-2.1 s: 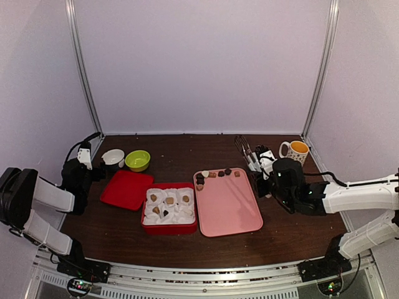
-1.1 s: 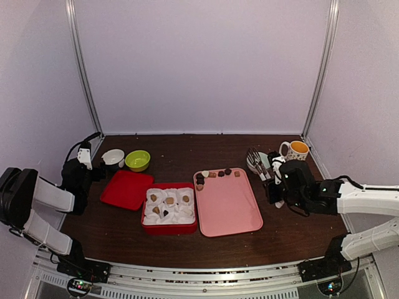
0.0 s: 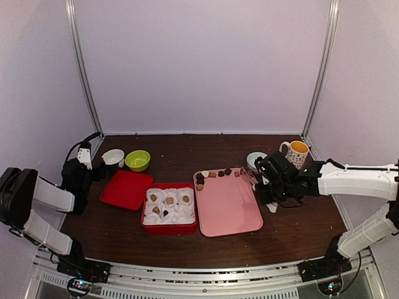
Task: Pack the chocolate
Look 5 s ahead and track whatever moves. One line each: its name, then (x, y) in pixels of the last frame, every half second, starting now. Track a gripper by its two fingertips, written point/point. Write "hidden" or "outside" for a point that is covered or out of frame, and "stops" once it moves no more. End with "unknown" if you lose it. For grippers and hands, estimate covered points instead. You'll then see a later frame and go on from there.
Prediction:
metal tongs with white handle: (258, 188) (250, 186) (250, 186) (248, 185) (246, 185) (247, 185) (246, 182) (242, 179) (227, 188) (198, 207) (184, 217)
tan chocolate: (237, 174) (237, 174) (237, 174) (237, 174) (237, 174) (237, 173) (234, 168) (225, 164) (205, 173) (170, 198) (156, 209)
robot's right gripper: (256, 194)/(263, 192) (247, 191)/(255, 189) (248, 191)/(255, 188) (246, 188)/(254, 186) (245, 189)/(252, 186) (246, 189)/(251, 186) (248, 180)/(254, 178) (243, 184)/(249, 181) (230, 192)/(235, 188) (202, 213)/(206, 208) (184, 226)/(187, 221)

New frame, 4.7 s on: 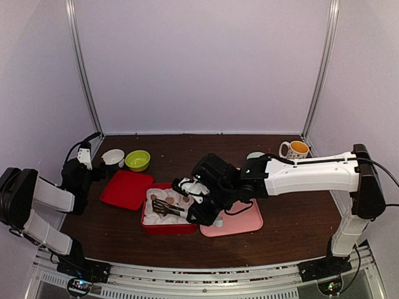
metal tongs with white handle: (186, 214) (181, 219) (177, 223) (177, 222) (183, 208) (192, 193) (228, 177) (246, 173) (253, 170) (258, 170) (254, 180)
tan chocolate: (158, 206) (154, 212) (150, 218) hidden hidden hidden hidden hidden hidden hidden hidden
robot's right gripper: (188, 220)/(192, 216) (182, 229)/(185, 225) (179, 229)/(182, 225) (178, 230)/(183, 224) (180, 223)/(184, 217) (193, 200)/(199, 194) (230, 181)/(237, 177) (246, 179)/(253, 176) (249, 177)/(256, 174) (253, 173)/(260, 171) (251, 185)/(257, 183)

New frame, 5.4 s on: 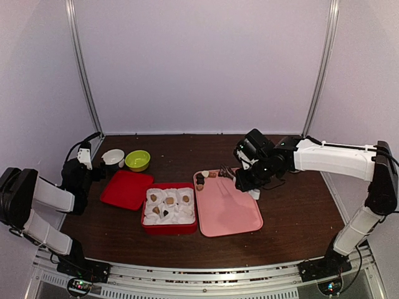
metal tongs with white handle: (239, 181) (236, 180) (235, 179) (234, 178) (236, 177) (238, 175) (236, 176) (235, 176) (238, 175) (221, 184) (199, 195)
dark round chocolate: (228, 171) (228, 171) (228, 171) (228, 171) hidden (227, 172) (226, 173) (226, 173) hidden hidden (170, 196)
robot's right gripper: (238, 186)/(244, 184) (233, 184)/(239, 183) (232, 182)/(239, 181) (233, 183)/(240, 182) (234, 180)/(241, 180) (232, 176)/(241, 177) (232, 178)/(241, 178) (231, 178)/(240, 178) (235, 179)/(243, 178) (225, 178)/(232, 177) (195, 197)/(202, 197)

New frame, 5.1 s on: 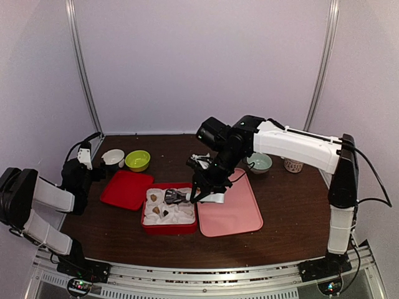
metal tongs with white handle: (195, 197) (194, 202) (193, 208) (193, 213) (193, 212) (194, 208) (209, 188) (225, 172) (233, 169) stops
dark round chocolate: (170, 196) (170, 203) (169, 210) (169, 217) hidden hidden hidden hidden hidden hidden hidden
robot's right gripper: (193, 201)/(200, 201) (188, 214)/(195, 214) (189, 217)/(196, 216) (191, 218)/(199, 217) (192, 218)/(200, 217) (193, 213)/(202, 212) (204, 194)/(212, 192) (227, 172)/(237, 171) (230, 175)/(240, 174) stops

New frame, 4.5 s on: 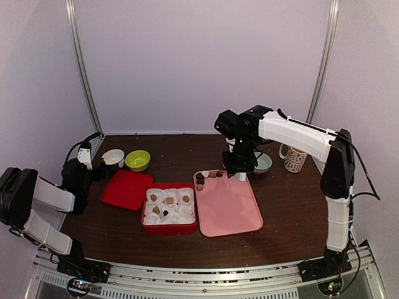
metal tongs with white handle: (234, 171) (233, 172) (229, 174) (228, 173) (228, 174) (229, 175) (231, 172) (232, 170) (224, 177) (210, 192) (209, 204)
dark chocolate: (219, 174) (219, 174) (218, 175) (219, 174) hidden hidden hidden hidden (207, 175) (185, 193) (185, 208)
robot's right gripper: (231, 175)/(240, 174) (230, 177)/(240, 176) (225, 178)/(235, 177) (226, 176)/(235, 175) (226, 177)/(235, 175) (228, 179)/(236, 177) (231, 176)/(238, 174) (233, 176)/(240, 174) (220, 179)/(226, 178) (208, 197)/(214, 196) (209, 210)/(215, 208)

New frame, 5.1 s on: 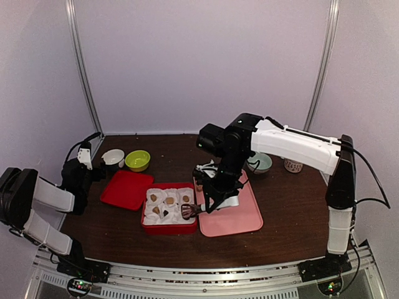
metal tongs with white handle: (209, 206) (209, 202) (234, 179) (257, 177) (267, 180) (267, 183) (266, 184) (267, 182) (261, 186) (254, 192) (253, 195)
dark chocolate: (186, 212) (186, 221) stops
robot's left gripper: (81, 157)/(103, 159) (81, 157)/(103, 159) (81, 157)/(103, 159) (81, 157)/(103, 159) (81, 157)/(103, 159) (81, 157)/(103, 159) (81, 157)/(103, 159) (81, 157)/(103, 159) (81, 157)/(103, 159) (69, 148)/(91, 144) (84, 173)/(101, 168)
robot's right gripper: (209, 211)/(215, 209) (208, 209)/(216, 206) (234, 174)/(241, 171) (259, 184)/(265, 180) (267, 186)/(273, 182) (268, 187)/(274, 183) (265, 191)/(271, 188) (269, 185)/(275, 183) (259, 190)/(265, 187) (252, 198)/(258, 196) (251, 200)/(258, 197)

